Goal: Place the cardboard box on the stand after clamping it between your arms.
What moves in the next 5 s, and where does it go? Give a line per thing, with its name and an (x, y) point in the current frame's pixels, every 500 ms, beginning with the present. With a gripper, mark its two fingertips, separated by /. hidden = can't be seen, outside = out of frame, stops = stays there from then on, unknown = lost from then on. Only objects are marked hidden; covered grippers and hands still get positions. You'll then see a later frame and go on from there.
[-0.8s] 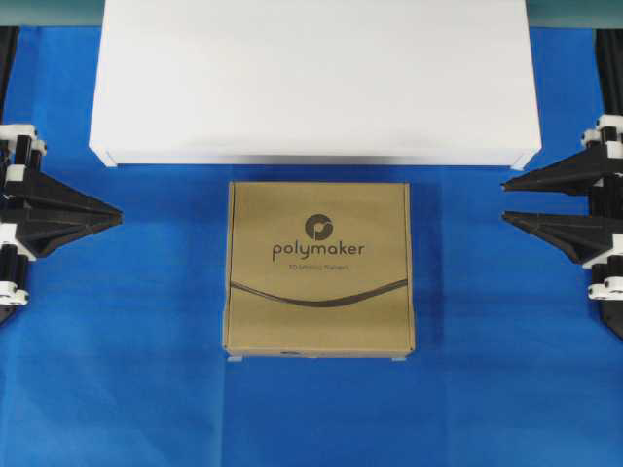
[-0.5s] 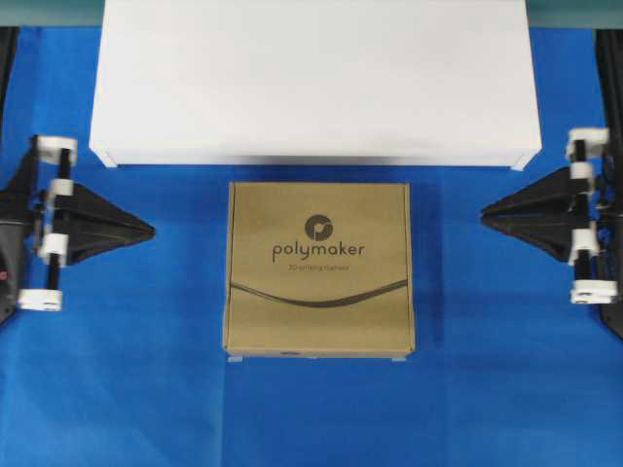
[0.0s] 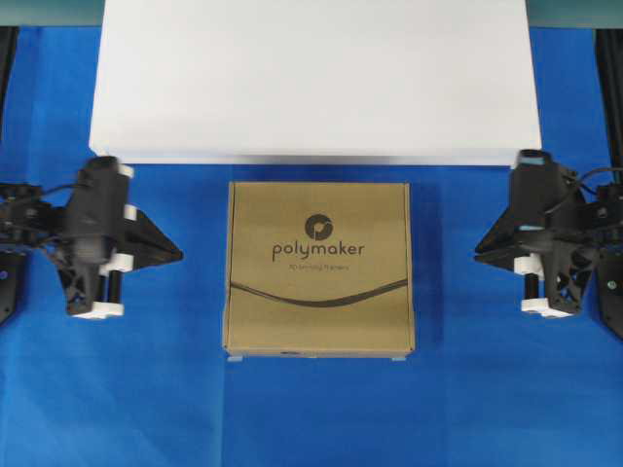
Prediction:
brown Polymaker cardboard box: (319, 270) (319, 270) (318, 270) (318, 270) (321, 257) (327, 234) (326, 203) (325, 149) (324, 103) (324, 67) (328, 48)
left gripper: (183, 253)/(183, 258) (191, 241)/(190, 291) (206, 239)/(205, 291) (222, 237)/(220, 289) (223, 219)/(220, 275) (214, 189)/(210, 250) (221, 143)/(213, 204) (213, 107)/(218, 168) (215, 56)/(218, 116) (228, 20)/(223, 57) (243, 0)/(233, 20)
right gripper: (475, 251)/(474, 258) (469, 240)/(467, 287) (444, 238)/(444, 289) (419, 237)/(421, 290) (420, 221)/(424, 277) (440, 195)/(446, 256) (443, 167)/(444, 228) (424, 86)/(436, 146) (428, 46)/(434, 105) (430, 31)/(430, 88) (432, 28)/(428, 81)

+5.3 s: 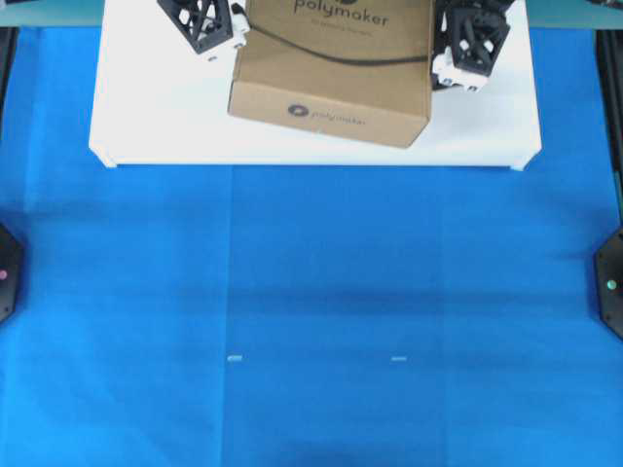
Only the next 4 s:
brown Polymaker cardboard box: (336, 51) (336, 43) (329, 55) (329, 64) stops
left gripper: (252, 0)/(243, 18) (249, 0)/(244, 22) (242, 0)/(237, 38) (230, 0)/(233, 47) (185, 14)/(209, 61) (185, 81)/(203, 135) (145, 110)/(156, 169) (113, 153)/(115, 215) (100, 160)/(102, 220)
right gripper: (434, 34)/(430, 85) (433, 18)/(431, 67) (425, 30)/(422, 78) (425, 37)/(421, 75) (463, 7)/(449, 52) (461, 64)/(446, 119) (502, 120)/(495, 182) (530, 157)/(529, 218) (540, 165)/(541, 228)

